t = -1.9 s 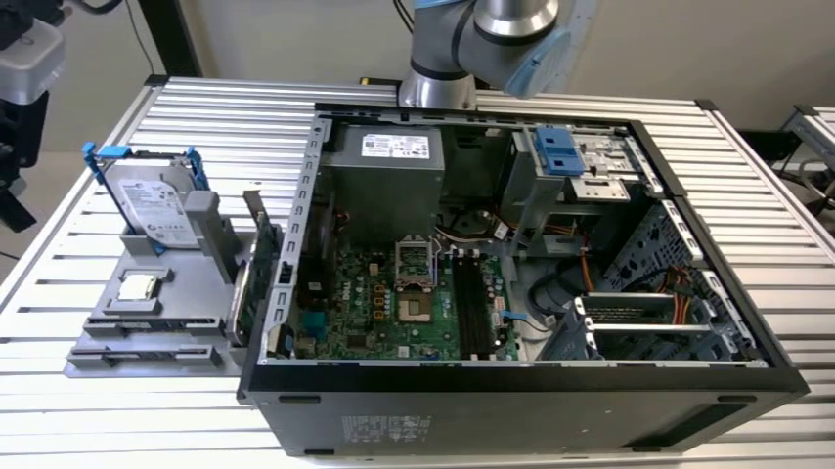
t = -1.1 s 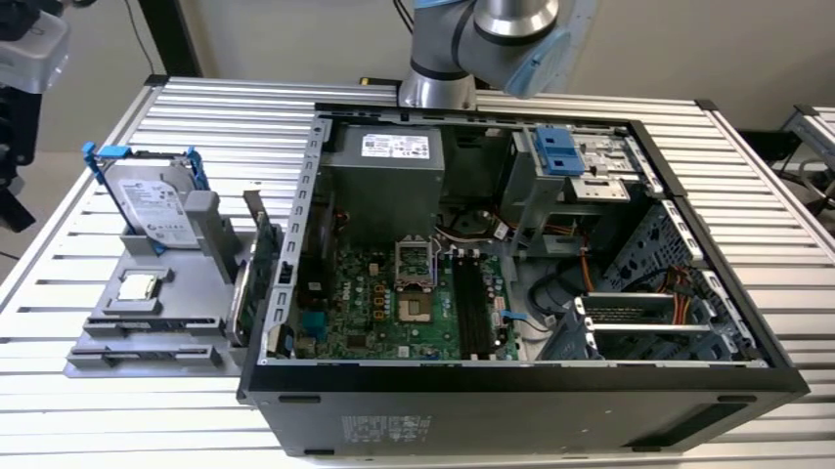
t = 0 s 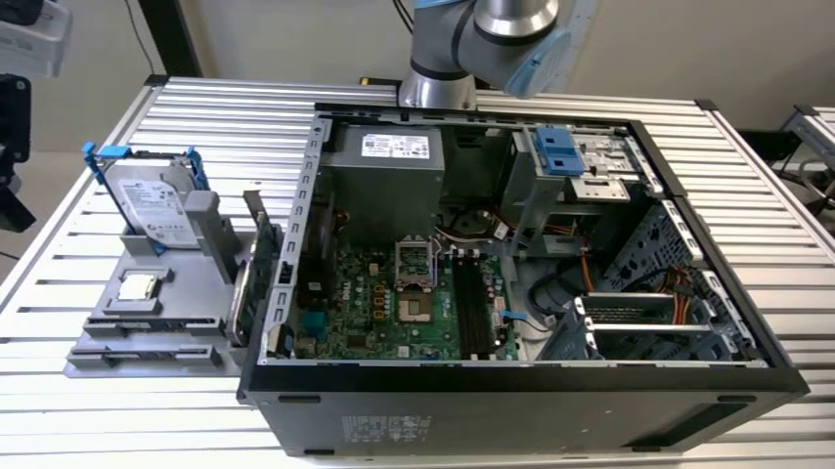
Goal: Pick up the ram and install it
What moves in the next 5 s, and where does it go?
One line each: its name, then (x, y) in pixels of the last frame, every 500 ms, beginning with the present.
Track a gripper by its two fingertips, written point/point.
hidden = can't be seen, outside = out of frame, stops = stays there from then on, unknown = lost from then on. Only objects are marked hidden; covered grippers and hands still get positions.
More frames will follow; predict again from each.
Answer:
gripper: (18, 223)/(18, 223) (21, 224)/(21, 224) (22, 225)/(22, 225) (22, 226)/(22, 226) (23, 227)/(23, 227) (33, 228)/(33, 228) (42, 228)/(42, 228) (42, 228)/(42, 228) (51, 176)/(10, 264) stops

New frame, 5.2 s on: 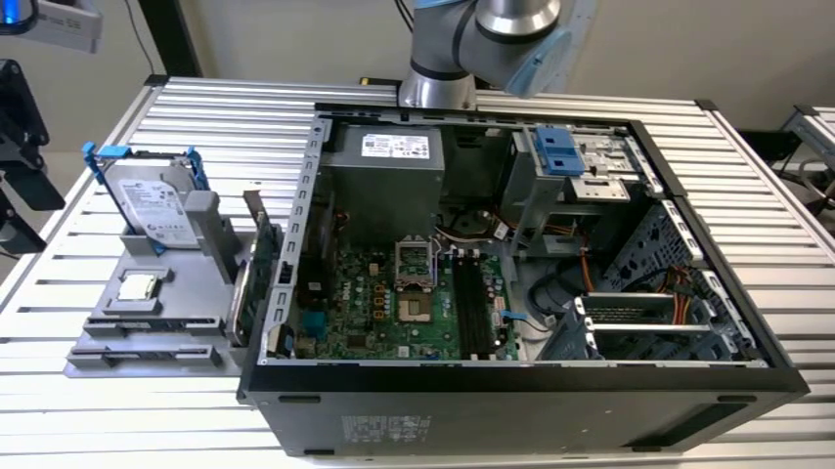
gripper: (52, 177)/(9, 265) (57, 177)/(11, 265) (64, 172)/(18, 257) (65, 171)/(19, 256) (66, 173)/(21, 258) (69, 177)/(25, 261) (73, 182)/(30, 266) (78, 189)/(37, 272) (81, 192)/(41, 276) (83, 194)/(43, 277) (86, 200)/(47, 282)

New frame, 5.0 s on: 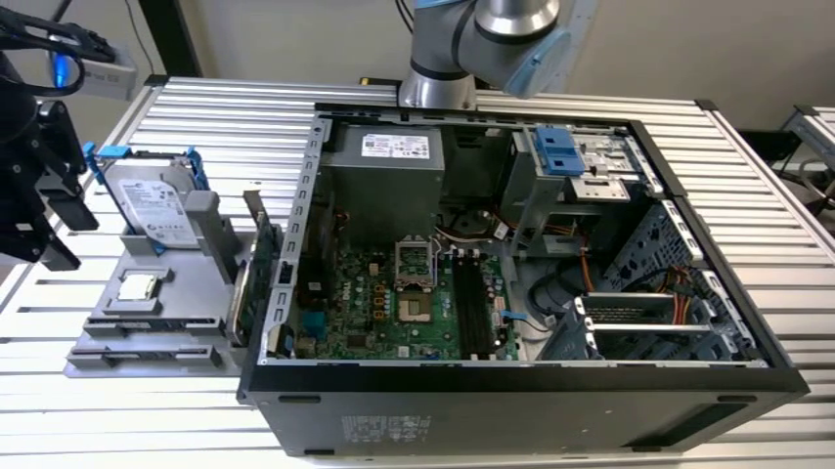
gripper: (86, 200)/(47, 282) (89, 204)/(51, 287) (90, 209)/(53, 292) (92, 214)/(56, 297) (96, 217)/(58, 300) (98, 220)/(60, 303) (99, 223)/(62, 305) (100, 226)/(63, 308) (102, 231)/(66, 312) (103, 238)/(67, 321) (105, 243)/(69, 325)

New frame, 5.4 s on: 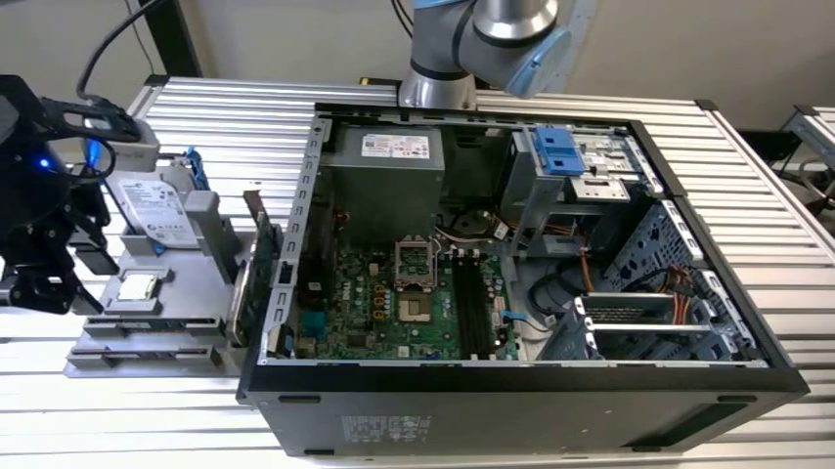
gripper: (107, 246)/(72, 328) (109, 249)/(75, 331) (111, 252)/(77, 334) (112, 255)/(79, 337) (112, 261)/(79, 343) (114, 264)/(81, 346) (116, 268)/(84, 349) (119, 271)/(87, 352) (120, 277)/(89, 358) (122, 281)/(91, 363) (124, 284)/(93, 365)

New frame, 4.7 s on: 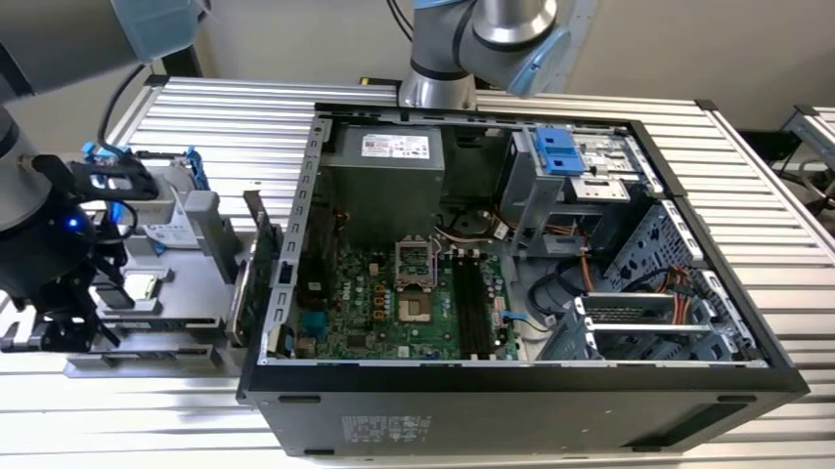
gripper: (122, 282)/(91, 364) (125, 285)/(93, 366) (126, 288)/(94, 368) (128, 291)/(97, 371) (130, 294)/(100, 373) (132, 297)/(102, 376) (133, 299)/(103, 378) (133, 303)/(103, 381) (135, 305)/(104, 384) stops

